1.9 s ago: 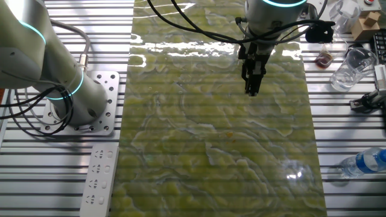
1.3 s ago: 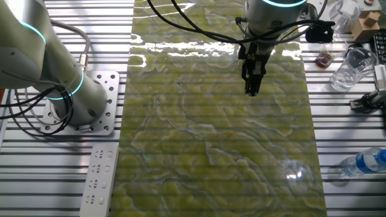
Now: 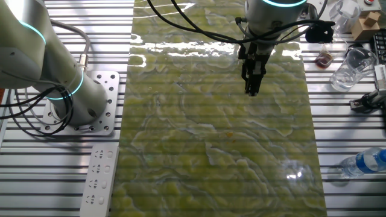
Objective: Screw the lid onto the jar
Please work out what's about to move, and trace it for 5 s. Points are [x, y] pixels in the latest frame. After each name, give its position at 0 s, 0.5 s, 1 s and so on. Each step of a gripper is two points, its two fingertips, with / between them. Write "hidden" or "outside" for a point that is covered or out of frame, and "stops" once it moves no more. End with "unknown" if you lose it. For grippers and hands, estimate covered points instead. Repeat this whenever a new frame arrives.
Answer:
gripper: [246, 61]/[248, 92] [246, 63]/[249, 91] [245, 73]/[248, 85] [246, 79]/[246, 79] stops

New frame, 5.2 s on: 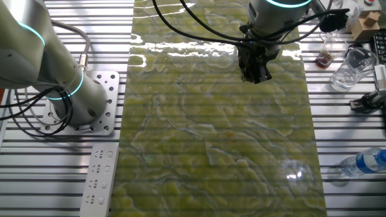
gripper: [245, 80]/[245, 80] [245, 80]/[245, 80] [245, 80]/[245, 80] [245, 80]/[245, 80] [246, 80]/[246, 80] [246, 81]/[246, 81] [245, 80]/[245, 80] [245, 80]/[245, 80] [247, 79]/[247, 79] [255, 70]/[255, 70] [259, 56]/[259, 56]

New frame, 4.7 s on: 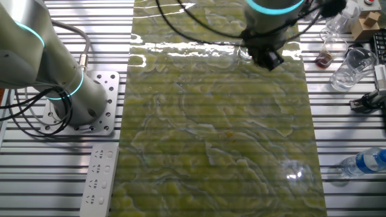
gripper: [259, 63]/[259, 63] [256, 52]/[261, 57] [254, 46]/[261, 52] [247, 38]/[264, 48] [243, 31]/[265, 44] [245, 29]/[266, 43] [245, 29]/[267, 42] [244, 30]/[267, 42] [243, 28]/[269, 40] stops

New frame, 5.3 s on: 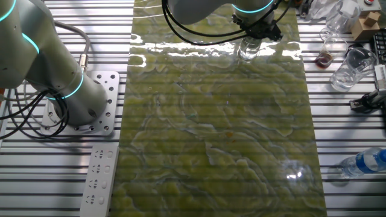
gripper: [243, 26]/[270, 39] [243, 27]/[270, 40] [242, 27]/[269, 40] [245, 29]/[267, 40] [247, 31]/[264, 39] stops

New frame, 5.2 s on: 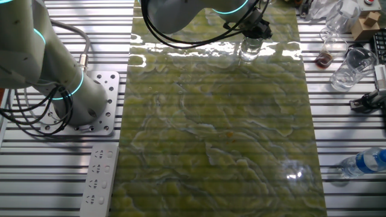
gripper: [246, 28]/[262, 37] [247, 28]/[263, 36] [246, 28]/[266, 38] [244, 24]/[269, 38] [246, 22]/[271, 37] [248, 18]/[273, 35] [252, 15]/[276, 33] [254, 12]/[277, 32] stops

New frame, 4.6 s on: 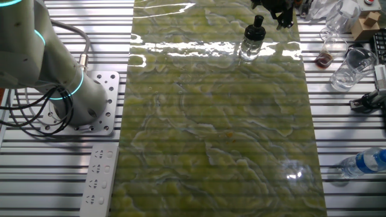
gripper: [254, 10]/[278, 29] [254, 10]/[278, 29] [251, 11]/[275, 30] [248, 14]/[272, 31] [244, 17]/[269, 33] [239, 21]/[265, 36] [239, 22]/[265, 36] [239, 24]/[265, 36] [241, 28]/[262, 37] [243, 28]/[264, 38] [244, 28]/[265, 39]

